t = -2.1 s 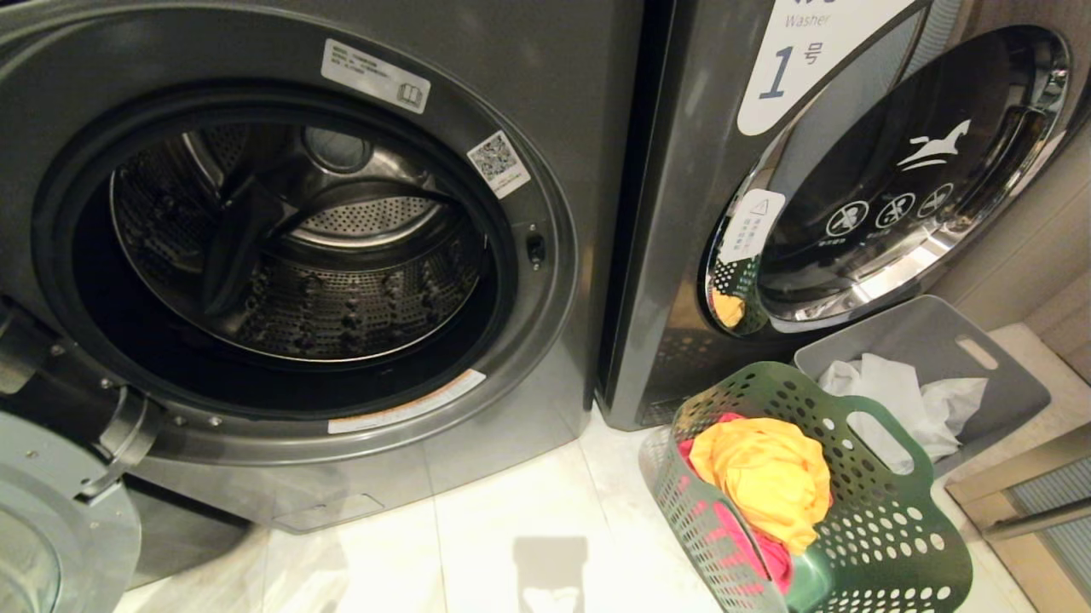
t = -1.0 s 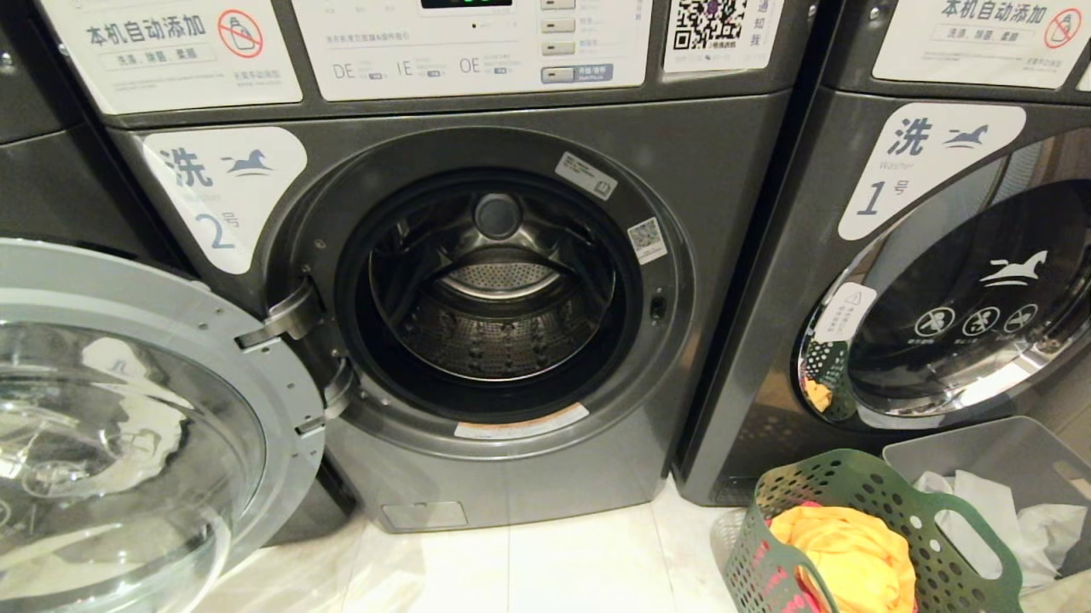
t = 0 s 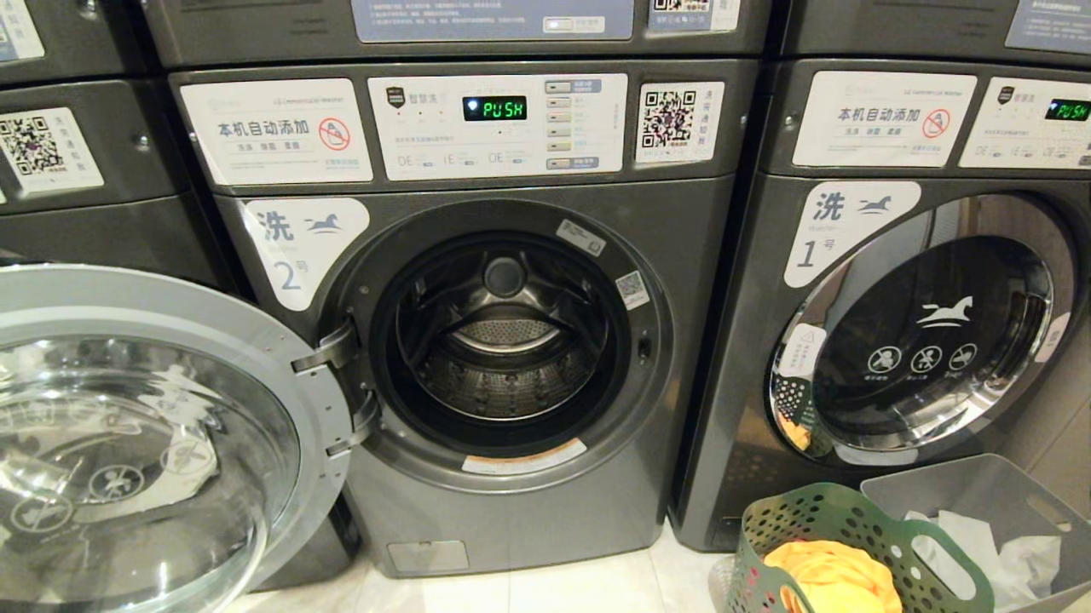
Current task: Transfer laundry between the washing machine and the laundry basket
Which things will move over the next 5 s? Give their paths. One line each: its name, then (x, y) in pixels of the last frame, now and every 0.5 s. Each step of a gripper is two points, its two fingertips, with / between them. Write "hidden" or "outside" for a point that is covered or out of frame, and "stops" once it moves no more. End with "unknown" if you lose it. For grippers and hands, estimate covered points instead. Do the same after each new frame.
round washing machine door: (126, 446) (142, 436) (181, 392) (184, 390) (184, 390) (183, 389) (181, 387) (181, 387) (181, 387) (182, 392) (184, 400)

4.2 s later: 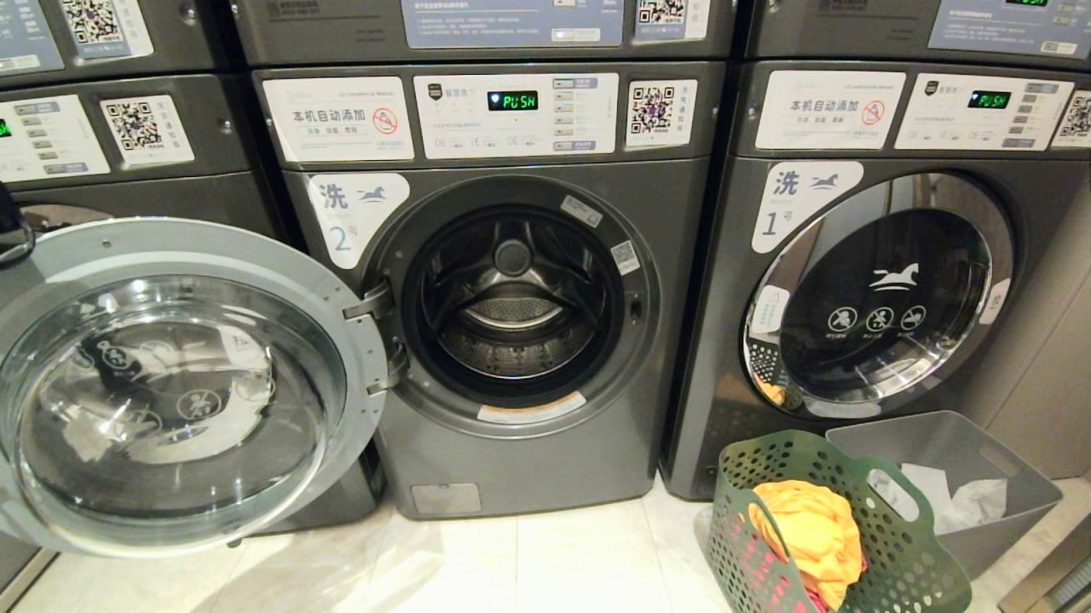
round washing machine door: (181, 387) (183, 395) (185, 404) (188, 414) (209, 438) (239, 452) (251, 456) (248, 456) (382, 426) (489, 360) (513, 329)
left gripper: outside outside outside (57, 249)/(54, 256) (98, 248)/(95, 259) (157, 243)/(154, 254) (198, 241)/(194, 251) (178, 248)/(175, 258) (284, 256)/(280, 267) (433, 228)/(430, 239) outside

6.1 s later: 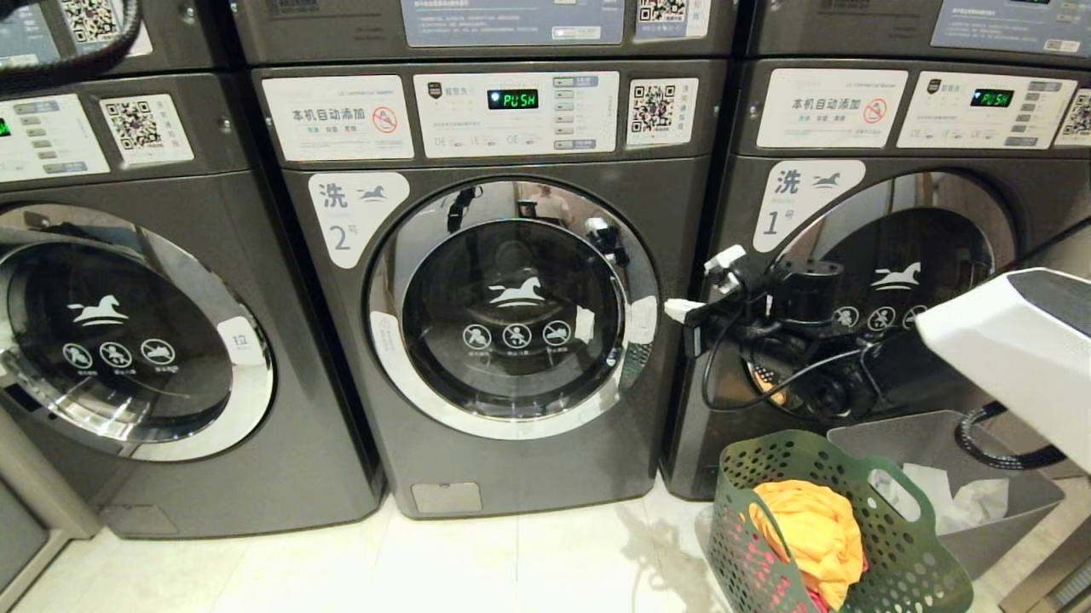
round washing machine door: (513, 308) (513, 308) (513, 308) (513, 308) (513, 308) (513, 308) (512, 301) (511, 291) (510, 281) stops
right gripper: (666, 301)/(665, 312) (662, 310)/(661, 319) (653, 306)/(651, 314) (648, 323)/(647, 331) (645, 322)/(644, 331) (642, 317)/(640, 325) (641, 314)/(640, 322) (642, 312)/(640, 320) (643, 310)/(641, 318) (644, 301)/(642, 310) (645, 296)/(644, 304)

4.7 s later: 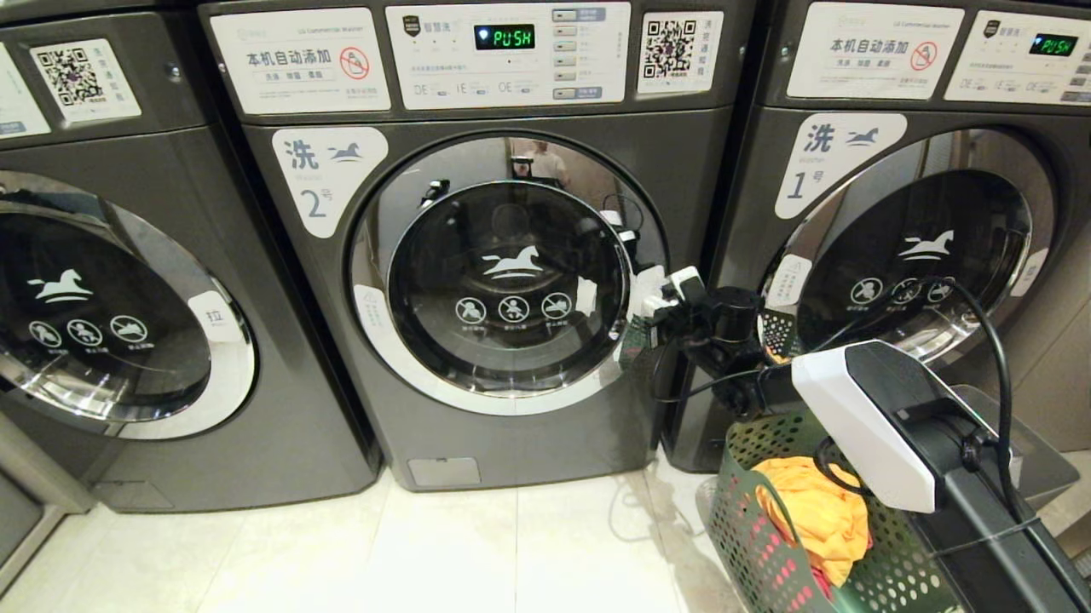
round washing machine door: (506, 274) (506, 274) (505, 264) (505, 261) (503, 252) (502, 240) (501, 233) stops
right gripper: (644, 298)/(643, 306) (646, 295)/(644, 303) (645, 290)/(643, 299) (646, 288)/(644, 297) (647, 283)/(645, 292) (648, 278)/(646, 286) (662, 309)/(660, 318) (683, 359)/(681, 368) (704, 409)/(702, 419) outside outside

